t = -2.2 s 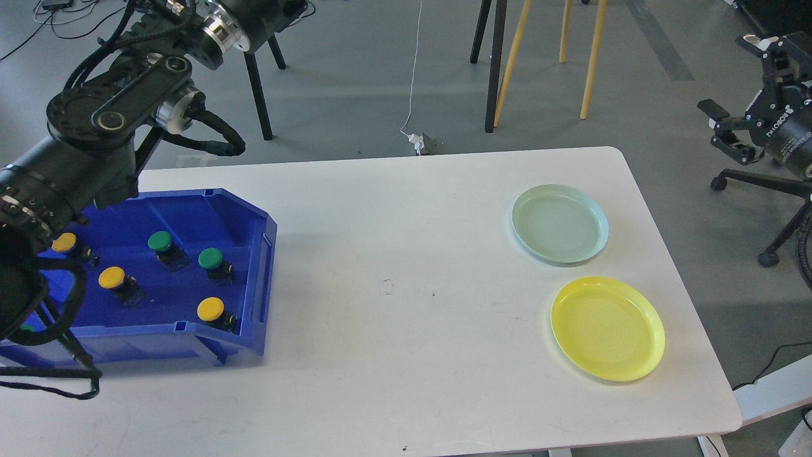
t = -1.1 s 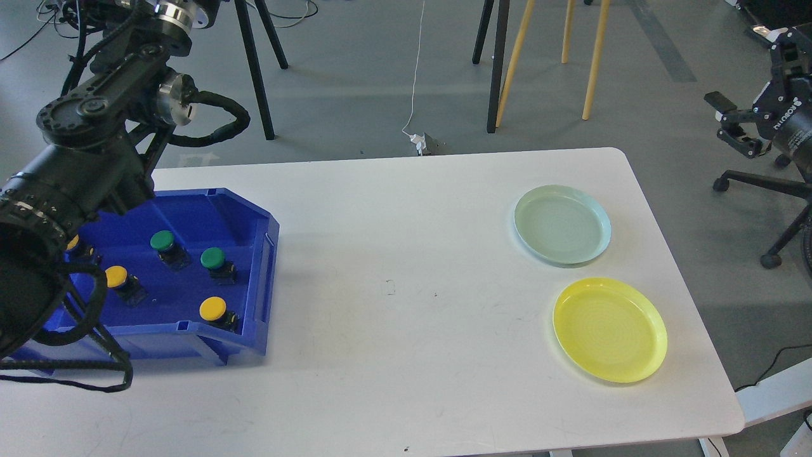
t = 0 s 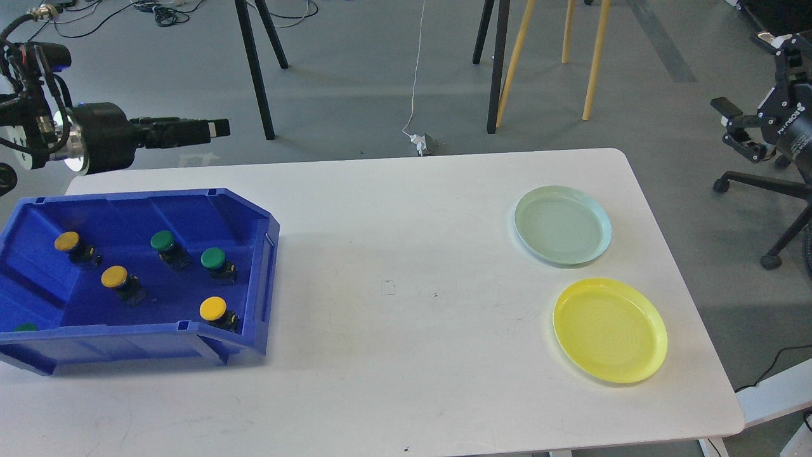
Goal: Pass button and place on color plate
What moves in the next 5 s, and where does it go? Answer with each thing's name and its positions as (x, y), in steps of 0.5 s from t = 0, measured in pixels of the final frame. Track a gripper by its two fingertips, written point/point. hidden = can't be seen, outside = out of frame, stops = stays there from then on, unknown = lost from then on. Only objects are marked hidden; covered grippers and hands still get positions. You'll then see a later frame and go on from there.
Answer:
green push button: (218, 267) (218, 267) (218, 267) (218, 267) (218, 267) (217, 266) (215, 265) (210, 264) (183, 255) (164, 242) (208, 195)
robot's left gripper: (217, 135)/(178, 135) (184, 251)/(144, 228) (230, 269)/(194, 247) (216, 269)/(178, 251) (234, 277)/(201, 259) (219, 266)/(198, 254) (208, 269)/(200, 265) (206, 271)/(195, 265) (172, 262)/(163, 258) (153, 248)/(144, 243) (179, 199)/(170, 193)
robot's right gripper: (755, 38)/(717, 98) (747, 46)/(711, 103) (741, 52)/(708, 109) (741, 53)/(708, 110) (737, 54)/(705, 111) (738, 54)/(706, 111) (737, 54)/(705, 111) (736, 56)/(704, 112) (734, 55)/(702, 112) (698, 68)/(673, 122) (646, 76)/(631, 127)

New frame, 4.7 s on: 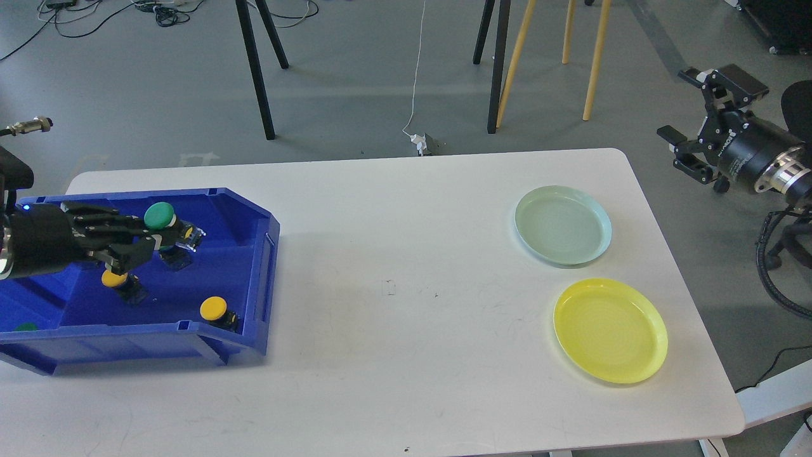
green push button: (173, 227) (243, 164) (287, 141) (307, 135) (330, 139) (366, 146) (377, 148) (387, 148) (405, 145) (427, 142) (516, 160)
robot's left gripper: (162, 236)/(153, 230) (232, 156)/(224, 148) (285, 147)/(277, 139) (295, 141)/(287, 133) (319, 143)/(311, 133) (354, 148)/(347, 137) (367, 153)/(360, 142) (367, 153)/(361, 142) (374, 156)/(365, 142) (381, 165)/(352, 119) (342, 120)/(307, 83)
robot's right gripper: (683, 74)/(662, 127) (578, 85)/(580, 130) (449, 121)/(481, 128) (379, 201)/(411, 166) (380, 203)/(408, 154) (376, 191)/(404, 141) (376, 185)/(394, 151) (380, 170)/(388, 156) (389, 155)/(389, 155) (393, 156)/(393, 156) (510, 173)/(510, 173)

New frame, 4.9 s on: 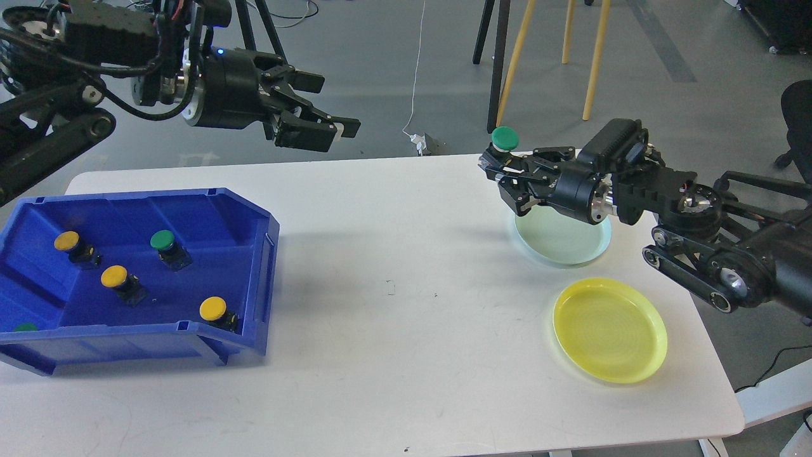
green push button: (499, 151) (599, 200) (591, 213) (569, 220) (571, 229) (574, 238) stops
yellow push button: (123, 284) (123, 284) (123, 284) (123, 284) hidden hidden (121, 286) (117, 289) (119, 308) (121, 314) (121, 315)
robot's left gripper: (352, 127)/(317, 88) (319, 105)/(281, 72) (316, 104)/(279, 72) (309, 103)/(270, 74) (198, 145)/(154, 122) (163, 289)/(122, 270) (205, 262)/(166, 246) (155, 272)/(109, 262) (139, 275)/(91, 266) (127, 299)/(78, 290) (122, 314)/(76, 304)
robot's right gripper: (484, 163)/(484, 163) (586, 215)/(586, 215) (584, 229)/(589, 228) (557, 215)/(595, 211) (569, 183)/(608, 188) (584, 166)/(624, 174) stops

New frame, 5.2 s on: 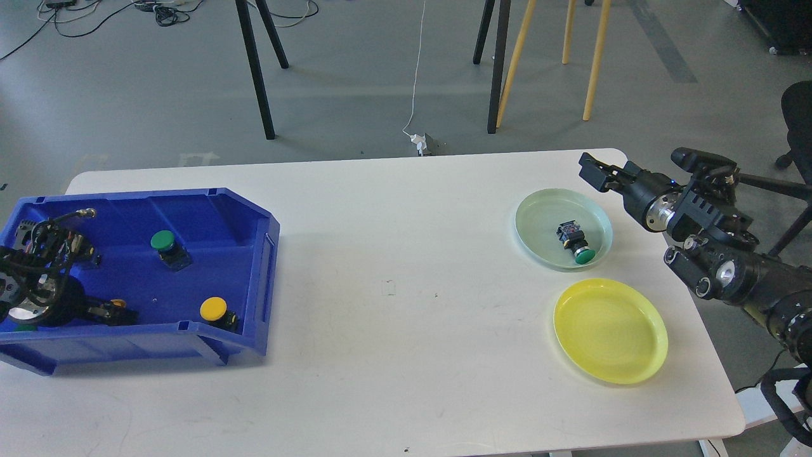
yellow push button: (121, 315) (117, 320) (113, 296) (74, 270) (99, 104) (279, 41) (378, 52) (388, 43) (384, 63) (384, 66) (387, 68)
robot's left gripper: (123, 319)/(84, 310) (111, 322)/(97, 319) (113, 284)/(100, 280) (71, 260)/(58, 257) (102, 78)/(88, 73) (313, 31)/(302, 24) (388, 43)/(377, 37) (388, 40)/(377, 33) (390, 55)/(380, 48) stops
robot's right gripper: (584, 160)/(624, 168) (586, 157)/(626, 165) (582, 155)/(621, 163) (568, 150)/(607, 158) (536, 140)/(573, 149) (457, 123)/(493, 127) (368, 116)/(408, 112) (375, 71)/(416, 73) (364, 75)/(404, 79) (368, 79)/(403, 82) (377, 80)/(385, 80)

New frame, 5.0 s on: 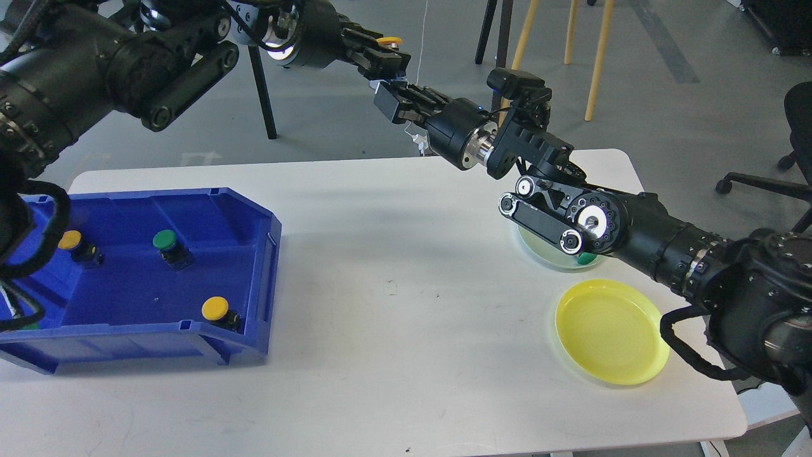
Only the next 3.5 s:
yellow push button: (387, 69) (386, 70) (471, 111) (557, 222) (588, 297) (578, 330) (576, 336) (576, 336)
robot's left gripper: (390, 57)/(380, 50) (399, 65)/(357, 38) (381, 41)/(336, 20) (321, 54)/(276, 38) (314, 57)/(269, 41) (306, 50)/(261, 37) (309, 45)/(264, 34) (319, 27)/(273, 18)
robot's right gripper: (377, 80)/(385, 81) (377, 86)/(383, 86) (450, 123)/(456, 124) (546, 237)/(553, 238) (598, 316)/(609, 318) (596, 326)/(630, 334) (616, 284)/(647, 308) (650, 98)/(662, 136)

